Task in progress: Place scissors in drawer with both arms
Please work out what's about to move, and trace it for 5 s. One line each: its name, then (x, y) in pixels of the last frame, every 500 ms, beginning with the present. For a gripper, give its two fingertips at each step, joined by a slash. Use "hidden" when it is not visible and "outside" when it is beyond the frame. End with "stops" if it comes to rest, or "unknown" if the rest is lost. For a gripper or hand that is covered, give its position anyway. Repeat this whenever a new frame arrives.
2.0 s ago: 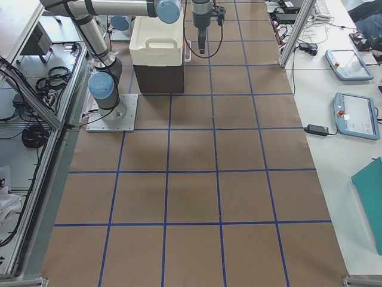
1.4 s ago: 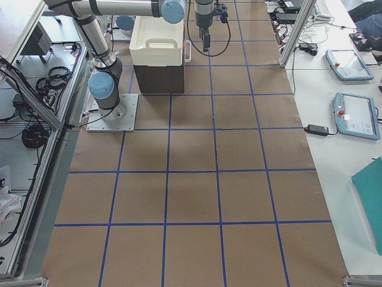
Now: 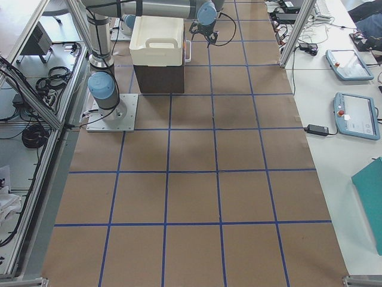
wooden drawer with white handle: (170, 54) (170, 54) (170, 54) (170, 54) (170, 54) (170, 54) (171, 54) (172, 54) (173, 54) (178, 54) (184, 54)
robot's left gripper: (218, 2)/(206, 4) (222, 4)/(211, 5) (223, 8)/(212, 9) (222, 9)/(212, 10) (222, 10)/(213, 11) (221, 11)/(213, 12) (219, 12)/(214, 13) (219, 11)/(215, 11) (219, 9)/(215, 9) stops
robot's right gripper: (193, 41)/(207, 47) (194, 42)/(208, 48) (191, 46)/(204, 52) (192, 46)/(204, 53) (192, 49)/(204, 55) (190, 51)/(201, 56) (188, 53)/(198, 58) (188, 55)/(197, 59) (190, 55)/(198, 59) (195, 55)/(202, 58) (201, 55)/(208, 58)

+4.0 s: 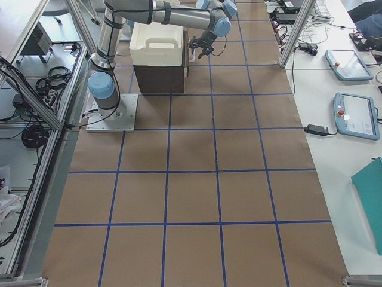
wooden drawer with white handle: (173, 54) (179, 54) (185, 54) (191, 54) (197, 54) (198, 54) stops
robot's left gripper: (219, 9)/(215, 9) (221, 9)/(217, 9) (220, 7)/(216, 8) (222, 7)/(217, 8) (222, 4)/(217, 5) (221, 4)/(217, 5) (221, 6)/(217, 7) (221, 6)/(216, 7) (219, 11)/(214, 12) (210, 26)/(205, 27) (206, 34)/(201, 34)
robot's right gripper: (191, 56)/(198, 59) (196, 55)/(203, 58) (202, 55)/(209, 58) (208, 57)/(215, 59) (214, 58)/(221, 59) (218, 58)/(225, 59) (219, 58)/(226, 59) (219, 54)/(231, 55) (223, 44)/(239, 45) (212, 41)/(228, 47) (206, 35)/(214, 47)

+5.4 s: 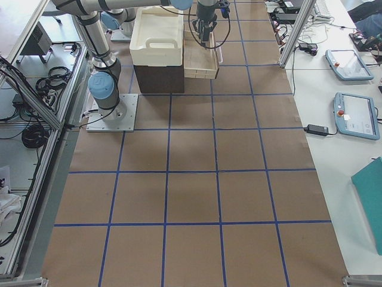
orange-handled scissors: (204, 39) (202, 45) (201, 50) (199, 52) stops
robot's left gripper: (205, 38)/(200, 39) (203, 45)/(198, 45) (203, 50)/(198, 50) (200, 53)/(195, 53) (203, 54)/(193, 54) (206, 45)/(192, 46) (208, 24)/(194, 25) outside/(203, 1) outside outside outside

